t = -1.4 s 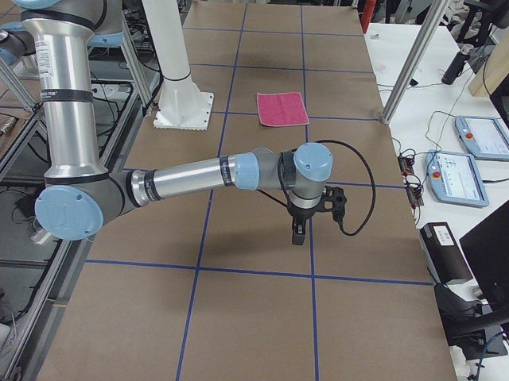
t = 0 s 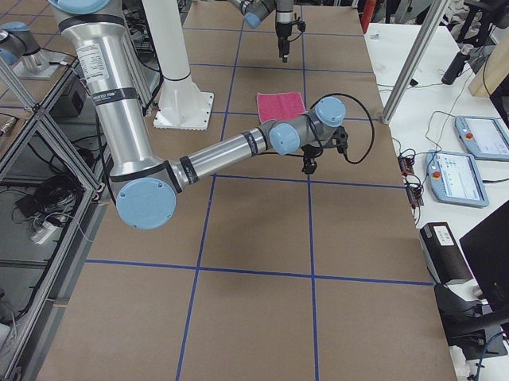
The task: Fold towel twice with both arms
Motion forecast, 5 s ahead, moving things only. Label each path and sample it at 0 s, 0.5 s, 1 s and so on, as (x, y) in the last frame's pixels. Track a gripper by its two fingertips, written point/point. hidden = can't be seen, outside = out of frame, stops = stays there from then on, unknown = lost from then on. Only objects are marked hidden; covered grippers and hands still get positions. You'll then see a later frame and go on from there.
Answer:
robot's left gripper: (278, 61)/(281, 65) (263, 79)/(268, 84) (260, 89)/(265, 94) (260, 92)/(265, 97) (260, 95)/(263, 98) stops
robot's right gripper: (300, 146)/(303, 168) (295, 137)/(297, 157) (294, 130)/(295, 149) (293, 127)/(294, 146) (293, 126)/(294, 145) (293, 126)/(294, 145) (289, 126)/(290, 144) (282, 111)/(281, 128) (274, 108)/(271, 124) (270, 113)/(267, 128) (269, 115)/(266, 129)

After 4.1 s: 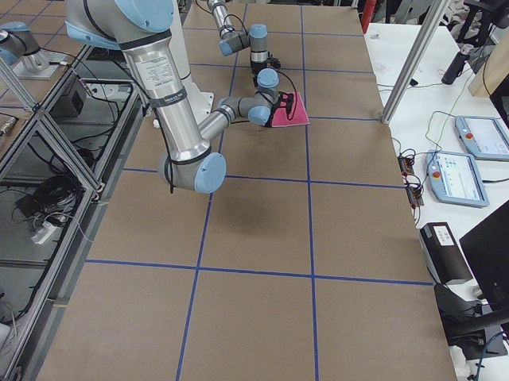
pink and grey towel: (282, 109) (282, 109) (282, 109) (283, 108) (283, 108) (284, 107) (287, 105) (289, 105) stops
robot's left gripper: (259, 98)/(259, 98) (259, 98)/(259, 98) (259, 98)/(259, 98) (259, 98)/(259, 98) (259, 97)/(259, 97) (260, 93)/(260, 93) (269, 87)/(269, 87) (276, 84)/(276, 84) (284, 85)/(284, 85) stops
robot's right gripper: (273, 109)/(269, 125) (270, 113)/(267, 128) (269, 116)/(266, 129) (268, 121)/(267, 126) (267, 121)/(267, 121) (267, 116)/(267, 116) (275, 111)/(274, 111) (285, 108)/(285, 108) (293, 110)/(293, 110) (298, 111)/(298, 111) (299, 115)/(299, 115)

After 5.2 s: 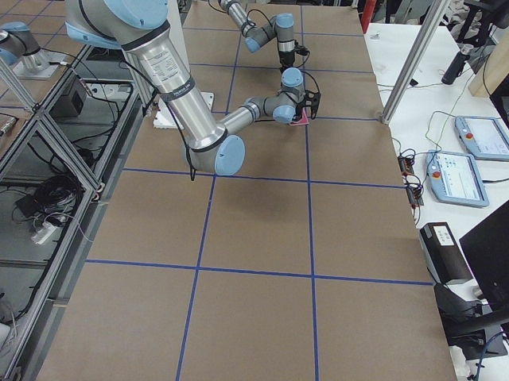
robot's left gripper: (288, 87)/(288, 87) (289, 89)/(289, 89) (289, 88)/(290, 89) (288, 84)/(296, 87) (289, 84)/(298, 88) (290, 88)/(300, 93) (293, 93)/(303, 98) (296, 98)/(306, 102) (300, 102)/(311, 106) (304, 100)/(315, 104) (313, 91)/(324, 94)
robot's right gripper: (300, 115)/(300, 115) (301, 114)/(301, 114) (301, 113)/(300, 115) (303, 106)/(299, 119) (305, 105)/(299, 121) (312, 106)/(307, 123) (316, 107)/(311, 124) (317, 108)/(312, 125) (318, 109)/(314, 126) (318, 110)/(313, 127) (306, 109)/(301, 125)

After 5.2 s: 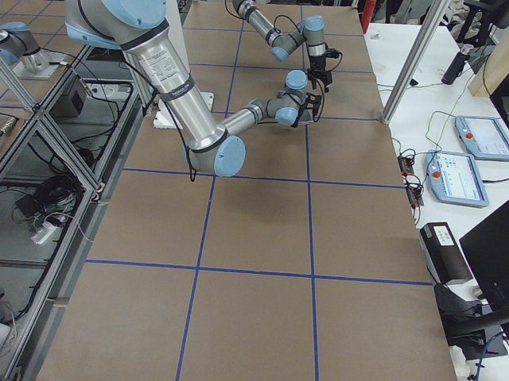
pink and grey towel: (295, 107) (295, 107) (295, 107) (295, 107) (295, 107) (291, 105) (283, 103) (275, 100) (269, 99) stops
robot's left gripper: (314, 89)/(325, 92) (314, 88)/(326, 91) (314, 88)/(325, 91) (314, 88)/(325, 91) (314, 88)/(325, 91) (315, 87)/(326, 90) (315, 86)/(326, 89) (314, 85)/(324, 88) (313, 85)/(324, 88) (317, 80)/(327, 83) (311, 68)/(322, 70)
robot's right gripper: (300, 108)/(296, 124) (293, 110)/(290, 125) (293, 112)/(290, 125) (293, 115)/(291, 124) (292, 119)/(292, 120) (288, 110)/(288, 110) (265, 96)/(265, 96) (255, 85)/(255, 86) (256, 79)/(256, 84) (261, 69)/(258, 86) (280, 84)/(277, 101)

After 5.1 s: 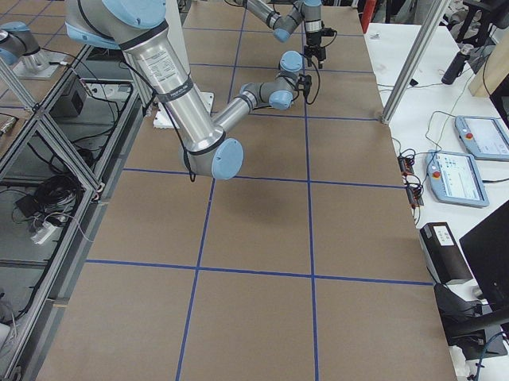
pink and grey towel: (269, 99) (269, 99) (269, 99) (269, 99) (269, 99) (269, 99) (269, 98) (271, 97) (274, 96) (277, 95) (279, 96)
robot's left gripper: (309, 67)/(319, 69) (286, 69)/(294, 71) (257, 81)/(266, 84) (246, 87)/(253, 92) (244, 89)/(251, 94) (245, 91)/(249, 94) (247, 92)/(247, 92) (252, 89)/(253, 89) (272, 82)/(272, 82) (286, 88)/(287, 88) (290, 92)/(291, 92)
robot's right gripper: (284, 88)/(281, 105) (302, 101)/(300, 118) (304, 102)/(303, 120) (305, 101)/(303, 119) (305, 100)/(303, 118) (305, 101)/(303, 119) (305, 102)/(303, 120) stops

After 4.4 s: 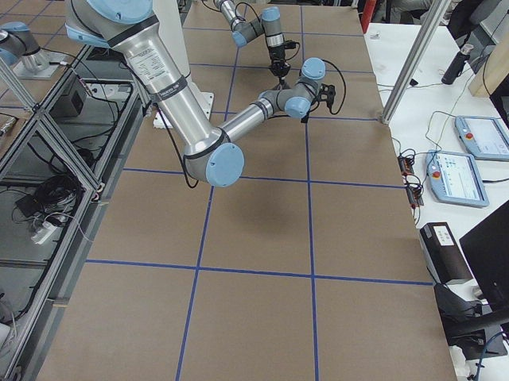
pink and grey towel: (277, 95) (278, 96) (280, 96) (281, 97) (282, 97) (282, 97) (282, 97) (284, 97) (286, 97) stops
robot's left gripper: (284, 86)/(284, 86) (290, 92)/(290, 92) (291, 91)/(291, 91) (294, 89)/(294, 89) (297, 89)/(297, 89) (298, 92)/(299, 92) (293, 92)/(306, 90) (295, 93)/(310, 92) (303, 91)/(318, 89) (308, 89)/(323, 87) (315, 78)/(330, 76)

